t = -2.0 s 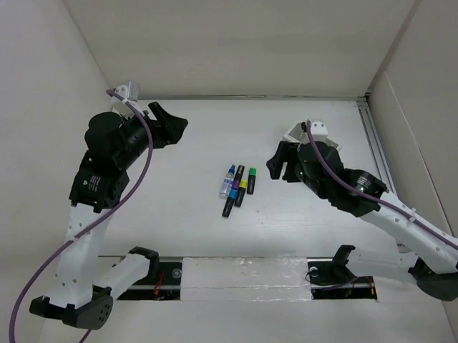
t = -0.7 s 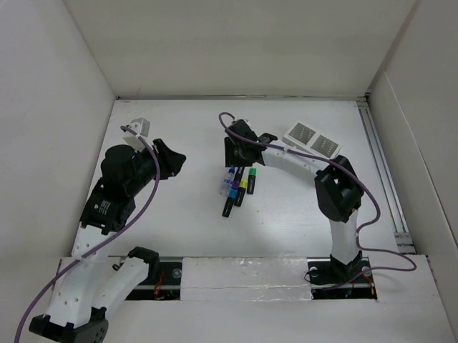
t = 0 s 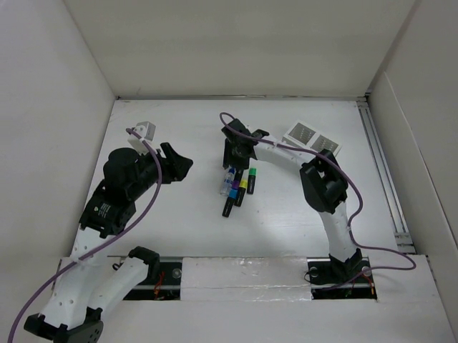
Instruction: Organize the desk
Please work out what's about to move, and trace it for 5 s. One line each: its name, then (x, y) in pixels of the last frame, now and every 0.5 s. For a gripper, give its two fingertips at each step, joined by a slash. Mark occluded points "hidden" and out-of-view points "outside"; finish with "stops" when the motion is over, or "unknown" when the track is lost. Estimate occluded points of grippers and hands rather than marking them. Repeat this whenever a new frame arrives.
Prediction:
clear spray bottle with blue cap: (227, 182) (226, 180) (235, 154) (244, 127) (310, 113) (308, 123) (303, 135) (300, 135) (298, 134) (298, 134) hidden
green-capped highlighter: (251, 181) (252, 181) (252, 181) (252, 181) (252, 181) (252, 181) (252, 181) (252, 181) (252, 181) (253, 181) (268, 160)
robot's right gripper: (226, 168)/(235, 169) (224, 170)/(233, 172) (223, 171)/(227, 172) (249, 110)/(252, 112) (323, 94)/(326, 96) (312, 108)/(316, 109) (301, 116)/(314, 120) (276, 143)/(276, 143) (250, 175)/(259, 174) (249, 174)/(255, 173) (264, 152)/(269, 153)

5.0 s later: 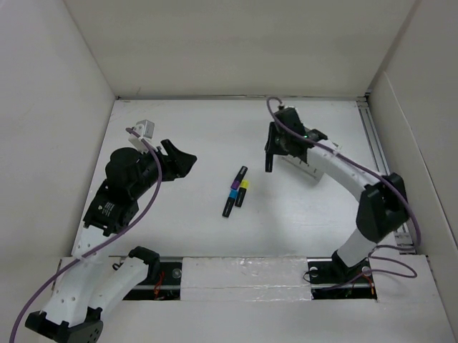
green-capped highlighter: (269, 159) (326, 128) (325, 145) (321, 152) hidden hidden hidden hidden hidden hidden hidden
yellow-capped highlighter: (242, 193) (242, 193) (242, 193) (242, 193) (242, 193) (242, 193) (244, 193) (261, 182) (316, 142) (328, 144) (323, 153)
robot's left gripper: (181, 158)/(195, 156) (185, 156)/(199, 154) (185, 156)/(199, 154) (184, 155)/(198, 154) (183, 154)/(197, 152) (183, 152)/(197, 151) (182, 153)/(196, 152) (183, 153)/(198, 152) (188, 153)/(201, 152) stops
robot's right gripper: (268, 148)/(272, 148) (338, 111)/(342, 114) (335, 130)/(339, 133) (326, 128)/(336, 133) (258, 170)/(266, 170) (241, 187)/(252, 187) (241, 185)/(246, 185) (258, 175)/(263, 175) (337, 118)/(342, 121) (336, 130)/(340, 133) (329, 130)/(330, 131)

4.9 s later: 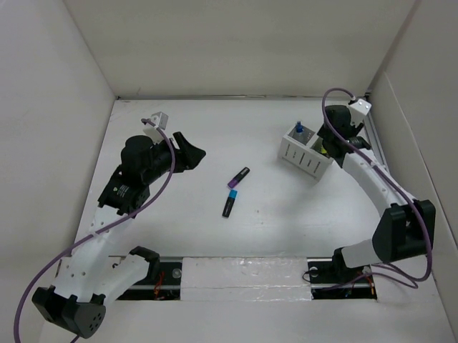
blue-capped highlighter: (230, 204) (230, 204) (230, 204) (233, 204) (261, 182) (315, 142) (331, 141) hidden hidden (326, 150) (326, 150)
robot's left gripper: (191, 153)/(204, 151) (191, 150)/(204, 149) (189, 146)/(202, 145) (188, 145)/(201, 145) (192, 145)/(205, 144) (233, 151)/(247, 155) (235, 158)/(252, 162) (220, 156)/(241, 158) (218, 156)/(244, 158) (192, 140)/(212, 137) (187, 141)/(207, 140)
robot's right gripper: (329, 129)/(341, 136) (246, 175)/(261, 175) (226, 198)/(241, 197) (229, 196)/(237, 196) (252, 183)/(258, 184) (330, 123)/(334, 126) (340, 125)/(345, 127) (329, 131)/(334, 134) (320, 126)/(330, 131) (261, 163)/(270, 163) (239, 170)/(252, 171)

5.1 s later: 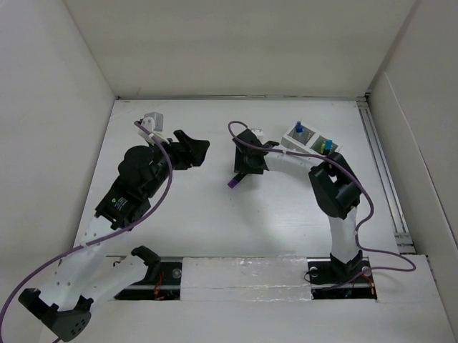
purple-capped highlighter: (238, 177) (238, 178) (238, 180) (237, 182) (237, 183) (236, 182) (238, 183) (258, 163) (321, 139) (331, 139) (321, 144)
robot's right gripper: (239, 170)/(252, 171) (240, 168)/(248, 169) (241, 171)/(251, 172) (235, 172)/(247, 173) (238, 178)/(251, 180) (230, 174)/(241, 175) (237, 173)/(242, 173) (256, 144)/(261, 145) (337, 119)/(342, 122) (339, 122)/(344, 124) (330, 128)/(335, 129)

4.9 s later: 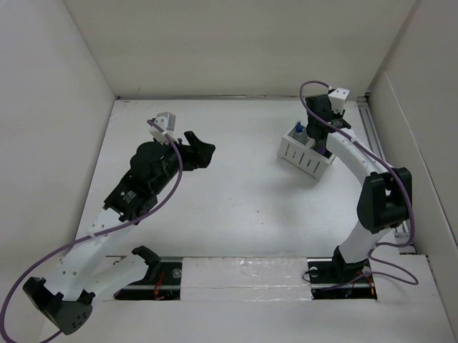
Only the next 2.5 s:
robot's right gripper: (330, 128)/(335, 129) (326, 132)/(331, 134) (321, 129)/(330, 132) (268, 162)/(268, 162) (244, 209)/(255, 204) (237, 225)/(248, 219)

